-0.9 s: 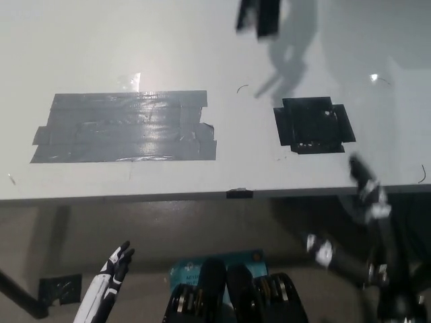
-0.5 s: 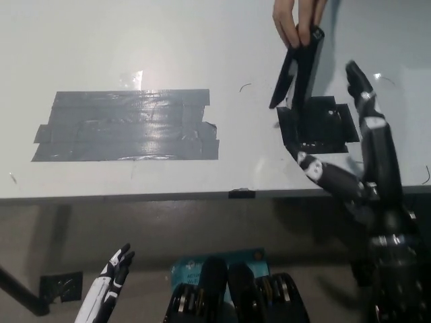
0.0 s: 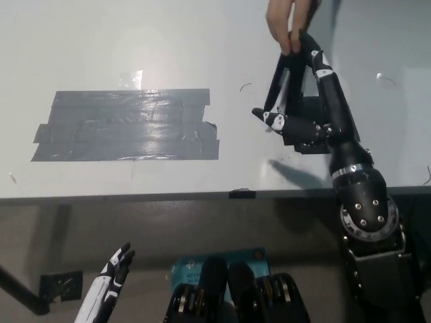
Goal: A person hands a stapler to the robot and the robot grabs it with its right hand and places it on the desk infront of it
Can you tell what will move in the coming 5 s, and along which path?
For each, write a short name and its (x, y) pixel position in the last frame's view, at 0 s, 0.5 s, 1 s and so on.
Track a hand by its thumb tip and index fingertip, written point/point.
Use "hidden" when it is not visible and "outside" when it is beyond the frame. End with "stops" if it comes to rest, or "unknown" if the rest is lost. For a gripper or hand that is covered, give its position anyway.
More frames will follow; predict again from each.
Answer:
black stapler: (289, 78) (293, 66) (294, 61) (296, 56) (304, 58) (291, 57) (301, 39) (269, 62) (247, 113) (251, 133) (252, 134)
left robot hand: (126, 272)/(129, 243) (126, 271)/(129, 242) (126, 268)/(129, 239) (126, 268)/(129, 239) (125, 268)/(129, 239) (125, 268)/(129, 239) (124, 263)/(127, 235) (124, 261)/(126, 232) (126, 259)/(127, 231) (129, 260)/(128, 231) (132, 258)/(128, 227)
right robot hand: (253, 110)/(301, 32) (271, 106)/(323, 32) (275, 107)/(326, 32) (267, 94)/(318, 27) (265, 77)/(322, 23) (257, 62)/(303, 22) (267, 38)/(315, 6) (248, 67)/(266, 25) (237, 125)/(228, 81) (243, 146)/(229, 102) (263, 127)/(245, 70)
human hand: (304, 32)/(296, 52) (295, 16)/(292, 34) (300, 6)/(297, 22) (302, 3)/(299, 18) (310, 7)/(304, 23) (290, 3)/(283, 16) outside outside outside outside outside

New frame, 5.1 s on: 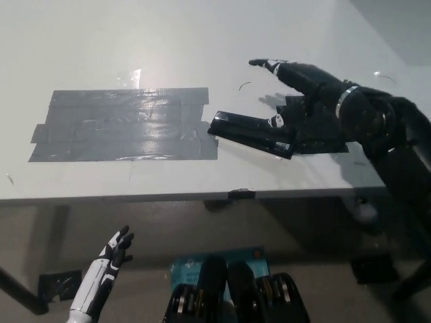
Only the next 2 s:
left robot hand: (133, 257)/(128, 226) (132, 253)/(129, 223) (133, 259)/(129, 227) (137, 293)/(133, 260) (147, 297)/(143, 266)
right robot hand: (268, 122)/(249, 63) (266, 71)/(286, 0) (294, 175)/(304, 61) (327, 277)/(327, 257) (338, 287)/(336, 268)

